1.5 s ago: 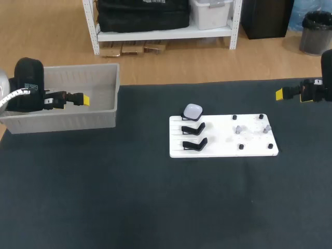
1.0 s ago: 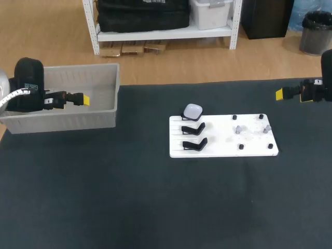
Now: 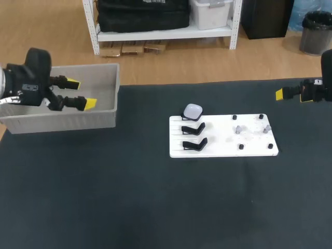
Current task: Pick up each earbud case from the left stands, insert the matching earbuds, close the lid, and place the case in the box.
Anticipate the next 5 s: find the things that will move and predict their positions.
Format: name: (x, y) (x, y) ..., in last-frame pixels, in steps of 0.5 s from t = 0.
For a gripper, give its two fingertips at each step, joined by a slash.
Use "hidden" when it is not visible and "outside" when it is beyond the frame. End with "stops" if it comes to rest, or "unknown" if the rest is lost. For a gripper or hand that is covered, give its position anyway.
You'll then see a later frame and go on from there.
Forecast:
robot's left gripper: (79, 86)/(94, 102) (98, 86)/(100, 111) (134, 91)/(136, 114) (157, 96)/(159, 116) (163, 98)/(165, 118) (176, 100)/(179, 118) (184, 102)/(187, 119) (190, 107)/(193, 121) (192, 110)/(194, 119) (193, 113)/(193, 118) (192, 112)/(192, 116)

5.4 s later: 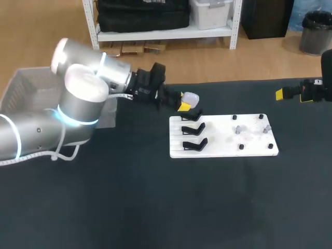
lavender earbud case: (190, 100) (195, 92) (205, 94) (208, 96) (209, 95) (206, 88) (203, 84) (202, 86) (205, 87) (208, 86) (208, 86)
robot's left gripper: (190, 102)/(190, 107) (193, 95)/(193, 99) (204, 95)/(203, 100) (208, 98)/(207, 104) (209, 99)/(208, 105) (207, 90)/(207, 95) (204, 88)/(204, 94) (204, 88)/(204, 93) (208, 92)/(209, 97) (210, 90)/(211, 95) (210, 90)/(211, 95)
robot's right gripper: (279, 97)/(301, 99) (244, 106)/(267, 104) (222, 107)/(243, 104) (217, 104)/(237, 101) (220, 98)/(240, 95) (240, 97)/(261, 90) (253, 106)/(278, 95) (257, 111)/(283, 99) (267, 125)/(294, 114) (266, 125)/(294, 114) (263, 133)/(291, 122)

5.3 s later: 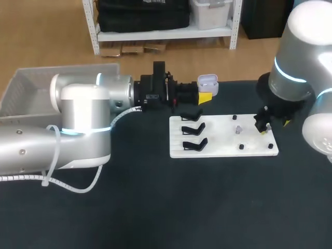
lavender earbud: (268, 128) (268, 128) (268, 128) (268, 128) (271, 123) (273, 114) (273, 108) (263, 101) (252, 91) (239, 86) (221, 80)
robot's right gripper: (263, 132)/(283, 124) (265, 130)/(277, 125) (267, 134)/(278, 129) (266, 132)/(274, 129) (269, 129)/(274, 127) (274, 117)/(280, 115) (273, 111)/(279, 109) (261, 105)/(268, 105) (249, 90)/(255, 92) (242, 90)/(248, 92) (220, 80)/(226, 82)

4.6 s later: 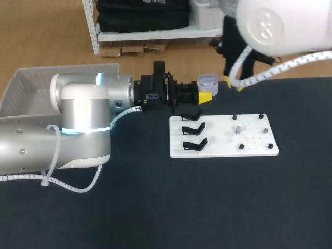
lavender earbud: (236, 85) (218, 79) (213, 79) (209, 78) (212, 80) (212, 82) stops
robot's right gripper: (237, 88)/(243, 90) (218, 80)/(224, 82) (212, 79)/(218, 80) (209, 79)/(215, 81) (212, 81)/(217, 82) (212, 84)/(217, 86) (204, 74)/(227, 78) (208, 82)/(245, 88) (216, 92)/(254, 99) (233, 112)/(267, 118) (231, 129)/(261, 135)

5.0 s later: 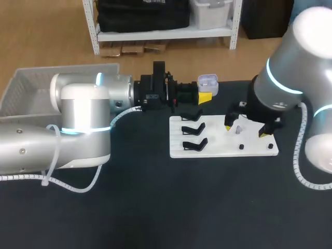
lavender earbud: (239, 129) (239, 129) (239, 129) (239, 129) (239, 129) (242, 124) (250, 109) (232, 79) (213, 79) (206, 81) (204, 81)
robot's right gripper: (231, 129)/(261, 135) (230, 132)/(247, 136) (234, 130)/(246, 134) (236, 131)/(245, 133) (237, 131)/(244, 133) (239, 127)/(245, 129) (247, 111)/(253, 111) (229, 80)/(235, 80) (210, 81)/(216, 79) (203, 84)/(209, 82) (201, 83)/(207, 82)

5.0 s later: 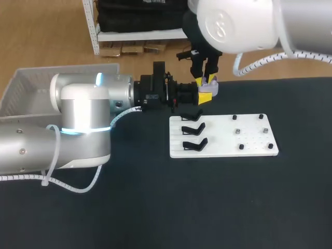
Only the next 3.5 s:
lavender earbud case: (208, 86) (208, 86) (208, 86) (208, 86) (208, 86) (208, 87) (205, 83) (174, 68)
robot's left gripper: (210, 90)/(211, 95) (210, 90)/(211, 95) (210, 90)/(211, 95) (210, 90)/(211, 95) (210, 90)/(211, 95) (210, 90)/(211, 95) (210, 89)/(211, 95) (182, 69)/(183, 75)
robot's right gripper: (201, 83)/(207, 82) (202, 84)/(207, 82) (201, 85)/(208, 82) (199, 75)/(209, 73) (206, 68)/(216, 66) (207, 77)/(217, 75) (215, 66)/(239, 68) (222, 68)/(255, 75)

